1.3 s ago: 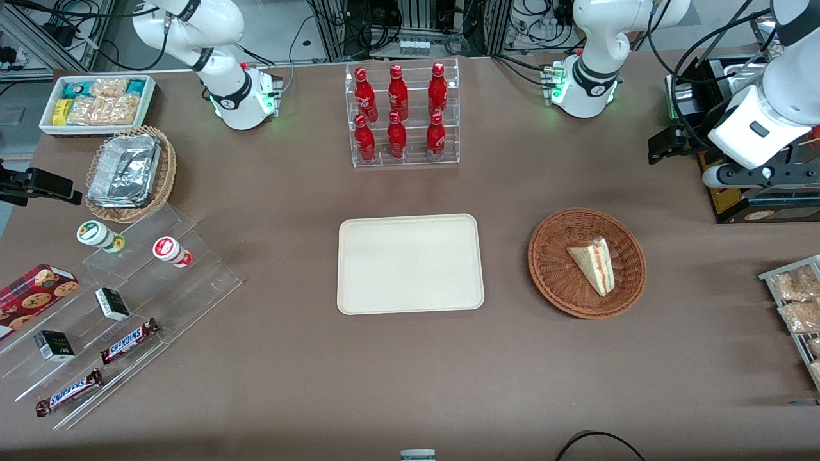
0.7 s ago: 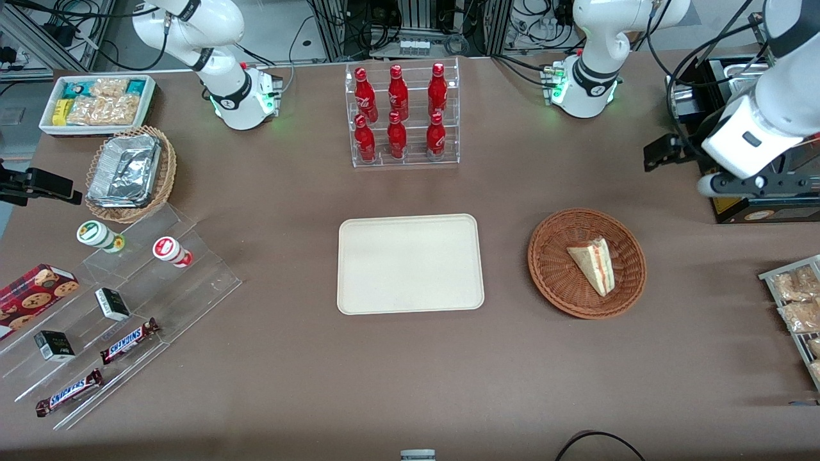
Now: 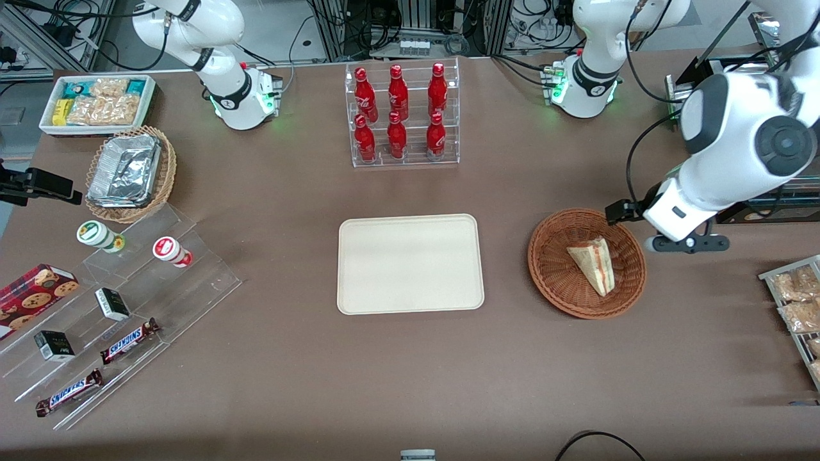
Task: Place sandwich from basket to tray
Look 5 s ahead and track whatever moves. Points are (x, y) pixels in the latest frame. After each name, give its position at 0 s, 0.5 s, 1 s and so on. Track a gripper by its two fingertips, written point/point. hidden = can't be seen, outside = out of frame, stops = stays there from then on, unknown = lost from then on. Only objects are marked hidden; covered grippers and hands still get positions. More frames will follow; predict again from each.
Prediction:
triangular sandwich: (593, 265) (593, 265) (593, 265) (593, 265) (593, 265) (595, 267) (584, 270) (512, 270) (438, 264) (412, 267) (406, 264)
gripper: (611, 221)/(653, 221) (596, 236)/(633, 234) (596, 254)/(624, 235) (592, 263)/(614, 240) (573, 260)/(595, 242) (584, 256)/(591, 251) (586, 253)/(592, 251) (507, 248)/(513, 247) (430, 243)/(436, 242) (406, 250)/(411, 248) (400, 247)/(405, 246)

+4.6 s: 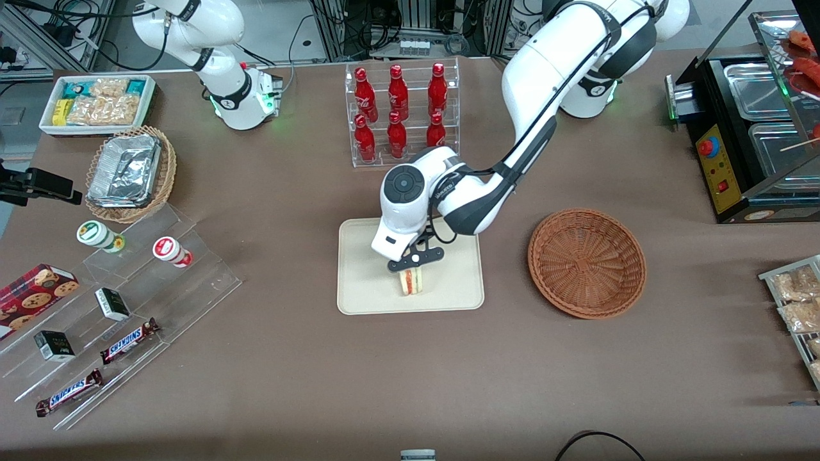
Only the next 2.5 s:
gripper: (403, 251)/(409, 249) (399, 246)/(404, 245) (393, 249)/(410, 244) (384, 248)/(419, 237) (412, 256)/(450, 243) (500, 266)/(542, 253)

